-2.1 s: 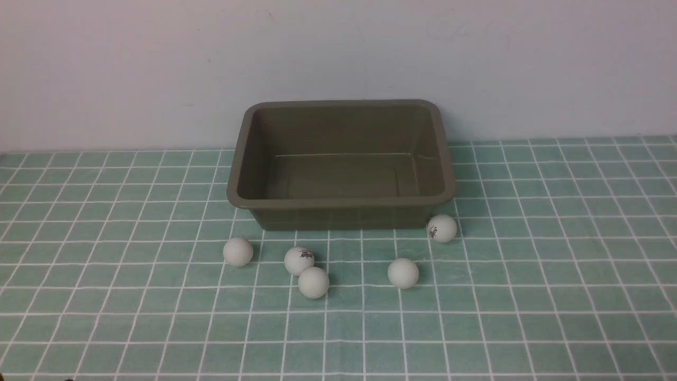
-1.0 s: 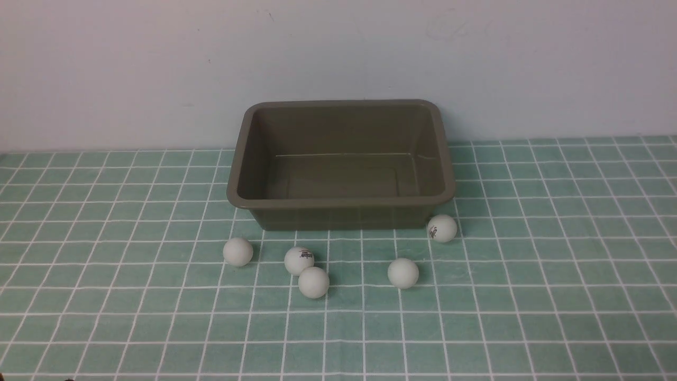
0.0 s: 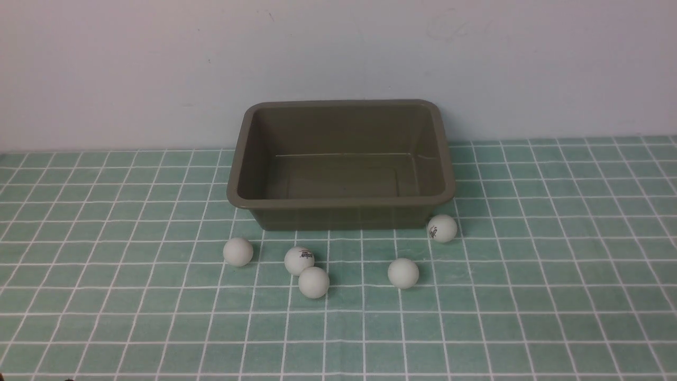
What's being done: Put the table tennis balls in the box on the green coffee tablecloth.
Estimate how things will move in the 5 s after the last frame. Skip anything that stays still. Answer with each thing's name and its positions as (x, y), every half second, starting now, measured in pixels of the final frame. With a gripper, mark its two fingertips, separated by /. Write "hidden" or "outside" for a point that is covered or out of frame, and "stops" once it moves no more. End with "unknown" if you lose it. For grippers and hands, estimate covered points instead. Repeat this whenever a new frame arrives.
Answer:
robot's left gripper: outside outside outside (17, 368)/(70, 366) outside/(38, 322) (61, 310)/(113, 321) (123, 217)/(165, 240) (173, 227)/(210, 245) (203, 225)/(236, 241) (230, 235)/(259, 250) (235, 245)/(251, 253)

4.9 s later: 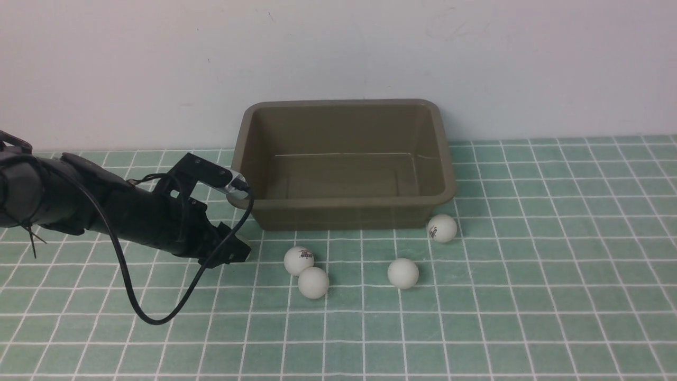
white table tennis ball: hidden hidden hidden (269, 139) hidden (407, 207) hidden hidden hidden hidden hidden
robot's left gripper: (235, 244)/(251, 253) (202, 233)/(221, 238) (251, 114)/(269, 119) (282, 159)/(295, 165) (244, 99)/(266, 104) (230, 56)/(241, 57) (213, 218)/(224, 222) (295, 271)/(309, 281) (277, 250)/(306, 262) (282, 252)/(312, 256) (288, 254)/(319, 261)

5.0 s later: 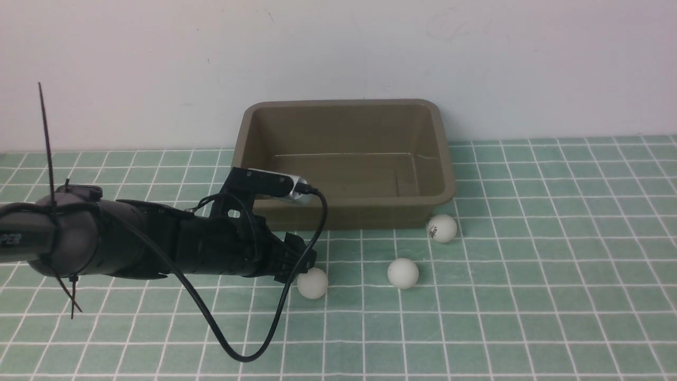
white table tennis ball: (299, 260) hidden hidden (302, 142) (324, 167) (345, 167) (362, 169) (375, 175) (375, 181) (374, 186) (374, 186)
white table tennis ball: (313, 283) (303, 331) hidden hidden hidden hidden hidden hidden hidden hidden hidden
robot's left gripper: (288, 254)/(319, 261) (293, 259)/(323, 266) (319, 248)/(340, 254) (307, 126)/(328, 137) (309, 122)/(342, 133) (236, 221)/(258, 229) (187, 258)/(214, 267) (137, 279)/(171, 284) outside outside outside

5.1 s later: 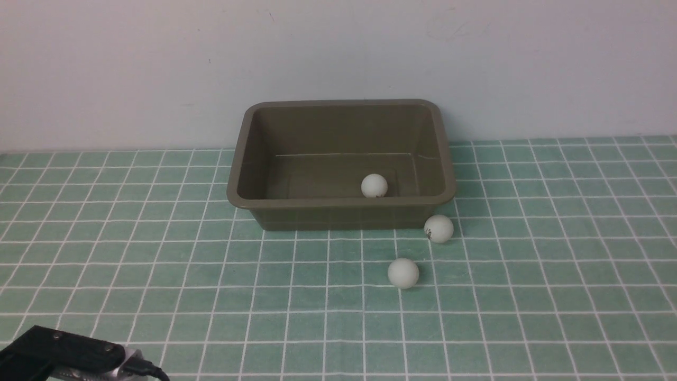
robot's left gripper: outside outside outside outside outside outside outside (214, 267)/(238, 278) (245, 220)/(267, 232) (268, 197)/(288, 207) (307, 170)/(325, 177)

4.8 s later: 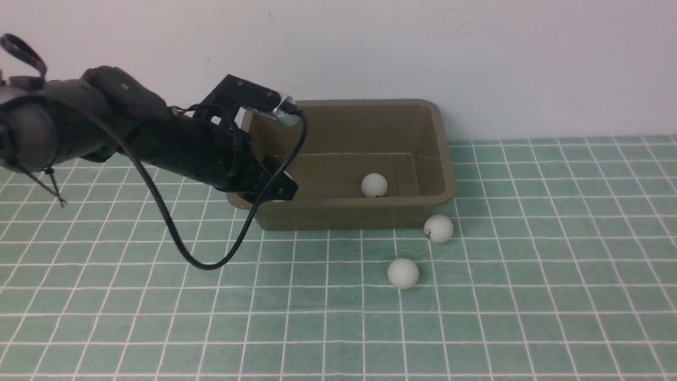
white table tennis ball: hidden hidden (302, 174) (313, 168) (330, 157) (347, 156) (369, 154) (385, 152) (378, 152) (363, 156) (358, 156)
robot's left gripper: (299, 178)/(317, 186) (306, 170)/(323, 179) (270, 144)/(296, 160) (188, 124)/(200, 129) (193, 250)/(204, 257) (193, 336)/(202, 345) (200, 330)/(209, 339) (212, 326)/(221, 335) (215, 326)/(224, 335) stops
robot's right gripper: outside outside outside outside outside (581, 271)/(613, 234) (514, 264)/(535, 236) (413, 280)/(435, 258) (387, 274)/(415, 255) (370, 283)/(397, 263) (371, 272)/(389, 258)

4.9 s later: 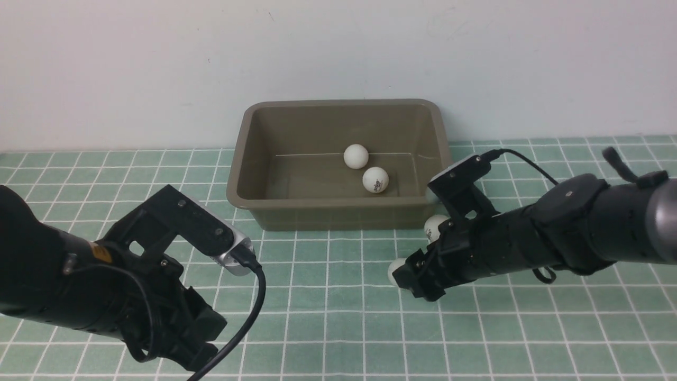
white table tennis ball: (376, 180) (376, 180) (376, 180) (376, 180) (376, 180) (386, 171) (402, 170) (405, 175) (403, 181) (403, 181) (402, 176)
white table tennis ball: (355, 157) (366, 156) (371, 156) hidden hidden (362, 157) stops
white table tennis ball: (403, 273) hidden (389, 228) (371, 160) (360, 173) (340, 175) (312, 161) (307, 154) (322, 155) (337, 157) (342, 158)
white table tennis ball: (439, 229) (439, 229) hidden (439, 229) (439, 229) (439, 229) (439, 229) (439, 229) (439, 229) (439, 229) (459, 208)
robot's left gripper: (218, 326)/(228, 334) (218, 326)/(228, 335) (219, 326)/(228, 335) (219, 326)/(228, 335) (221, 326)/(231, 334) (223, 317)/(233, 326) (230, 316)/(239, 325) stops
robot's right gripper: (372, 282)/(391, 269) (370, 206)/(389, 188) (334, 167)/(352, 154) (337, 158)/(369, 133) (460, 82)/(490, 56) (523, 174)/(542, 144) (464, 236)/(477, 206) (444, 240)/(461, 215) (426, 230)/(445, 209) (420, 229)/(439, 212) (457, 199)/(473, 189)

